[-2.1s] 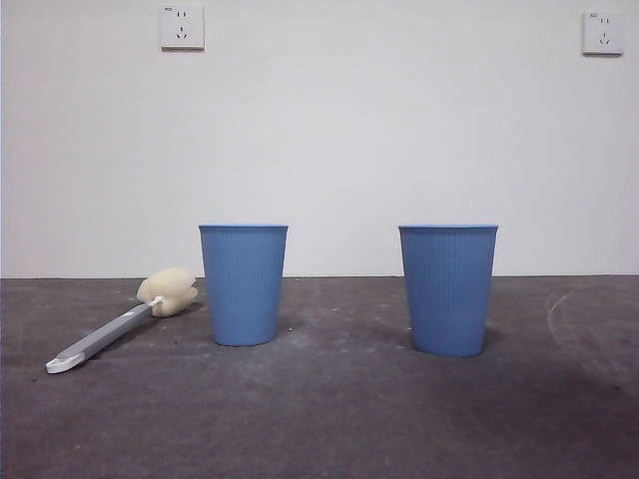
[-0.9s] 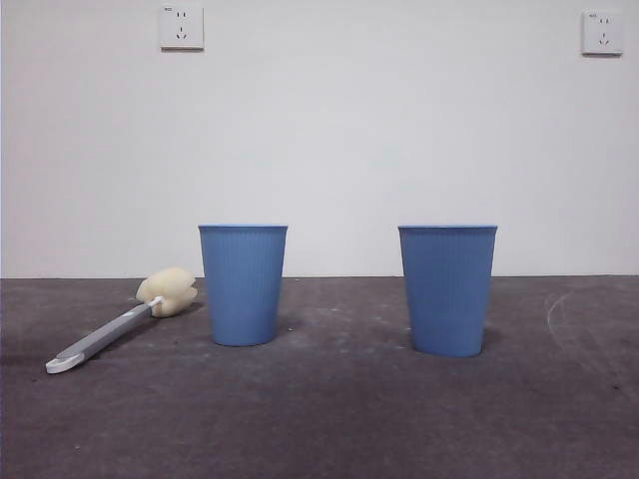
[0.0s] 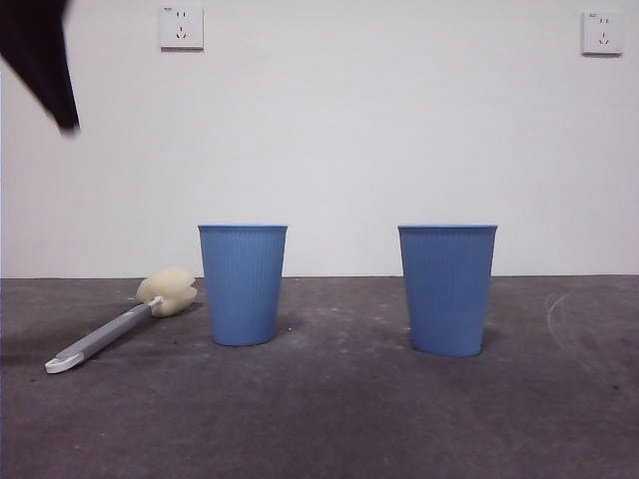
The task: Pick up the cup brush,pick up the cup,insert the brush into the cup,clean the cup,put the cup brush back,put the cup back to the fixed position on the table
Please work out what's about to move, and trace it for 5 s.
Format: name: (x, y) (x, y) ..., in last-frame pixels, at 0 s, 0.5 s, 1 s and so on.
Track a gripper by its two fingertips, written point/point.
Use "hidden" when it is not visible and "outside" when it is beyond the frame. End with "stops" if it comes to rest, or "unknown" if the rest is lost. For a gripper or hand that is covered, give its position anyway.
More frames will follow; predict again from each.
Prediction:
sponge cup brush with grey handle: (128, 317) (128, 317) (128, 317) (128, 317) (125, 274) (79, 137) (70, 49) (75, 48) (77, 47) (80, 49) (83, 53)
blue ribbed plastic cup: (448, 288) (448, 288) (448, 288) (448, 288) (448, 288) (448, 288) (448, 288) (448, 288) (448, 288) (447, 280) (446, 263)
left gripper: (0, 140)/(71, 131) (46, 303)/(130, 308) (46, 339)/(126, 347) (72, 347)/(121, 358) (56, 299)/(73, 307) (0, 210)/(9, 215) outside outside outside outside outside
right gripper: outside outside outside outside outside outside (497, 188)/(573, 225) (455, 267)/(532, 281) (413, 301)/(487, 308) (397, 306)/(467, 310) (403, 302)/(466, 304)

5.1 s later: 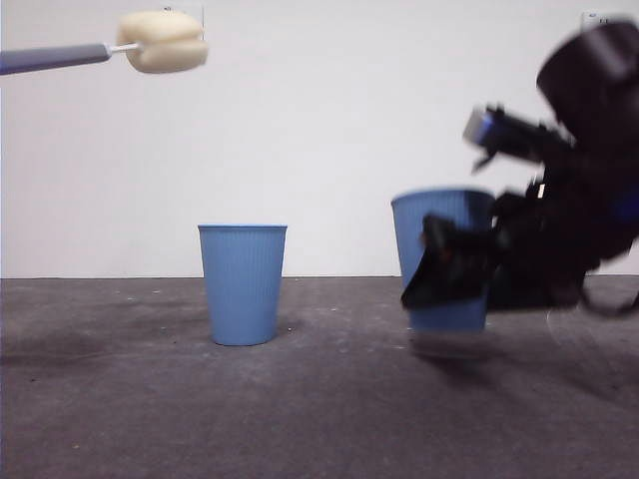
sponge cup brush with grey handle: (84, 54) (132, 69) (180, 132) (219, 185) (259, 219) (274, 239) (238, 227) (222, 191) (250, 191) (268, 202) (236, 191)
blue ribbed plastic cup: (445, 258) (535, 168) (559, 184) (545, 209) (494, 221) (455, 236) (490, 226) (520, 186) (483, 175) (447, 177) (455, 181)
left gripper: outside outside outside (0, 186)/(0, 176) (47, 228)/(57, 217) (68, 248)/(87, 236) (26, 238)/(45, 227) (12, 208)/(28, 199) (48, 212)/(63, 203) (72, 227)/(87, 216) (47, 209)/(62, 199)
right gripper: (404, 300)/(465, 302) (555, 229)/(601, 220) (626, 260)/(637, 241) (624, 288)/(625, 264) (572, 300)/(568, 274) (532, 315)/(524, 288) (563, 298)/(557, 272) (589, 254)/(586, 233) (547, 247)/(549, 226) (506, 252)/(512, 230) (512, 252)/(522, 231)

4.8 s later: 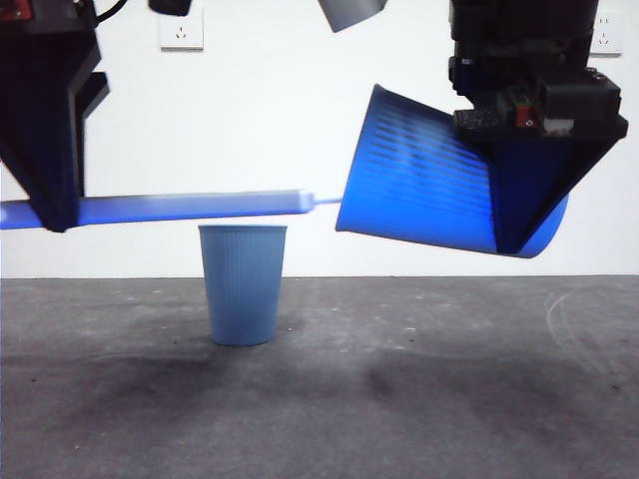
sponge cup brush with grey handle: (255, 204) (203, 167) (133, 6) (85, 129) (120, 273) (127, 304) (118, 311) stops
blue ribbed plastic cup: (449, 177) (465, 186) (431, 47) (420, 1) hidden (409, 0) (409, 0) (405, 0) hidden (416, 61) (419, 201)
left gripper: (58, 232)/(73, 221) (31, 168)/(44, 161) (72, 14)/(90, 8) (10, 157)/(35, 149) (58, 296)/(83, 298) (68, 327)/(95, 332) (60, 333)/(87, 340) (65, 345)/(90, 352) (35, 302)/(138, 292) (38, 101)/(130, 52) (25, 85)/(116, 31)
right gripper: (508, 253)/(514, 232) (517, 246)/(533, 227) (431, 103)/(491, 85) outside outside outside outside outside outside (382, 107)/(442, 105) (387, 242)/(441, 241)

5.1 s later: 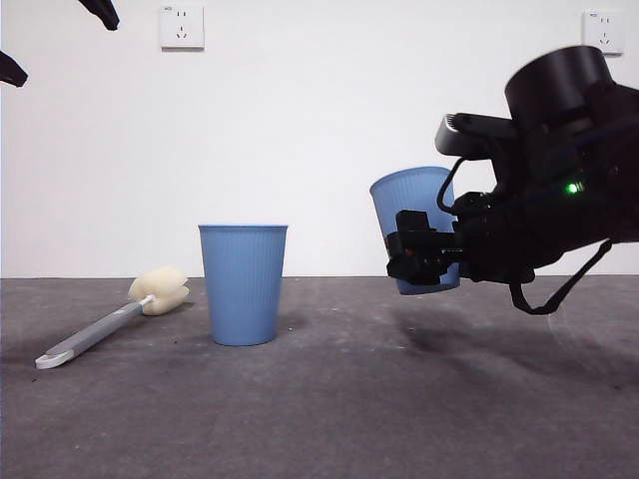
blue ribbed plastic cup: (419, 230) (402, 260) (409, 282) stops
left gripper: (23, 82)/(114, 27) (24, 81)/(114, 29) (25, 81)/(114, 30) (26, 82)/(114, 32) (20, 88)/(109, 38) (29, 98)/(96, 29) (43, 86)/(100, 14) (55, 69)/(108, 2) (71, 46)/(121, 0) outside outside
right gripper: (388, 269)/(441, 268) (371, 300)/(423, 297) (372, 321)/(425, 317) (377, 328)/(431, 325) (421, 306)/(484, 313) (567, 88)/(605, 118) outside outside outside outside outside

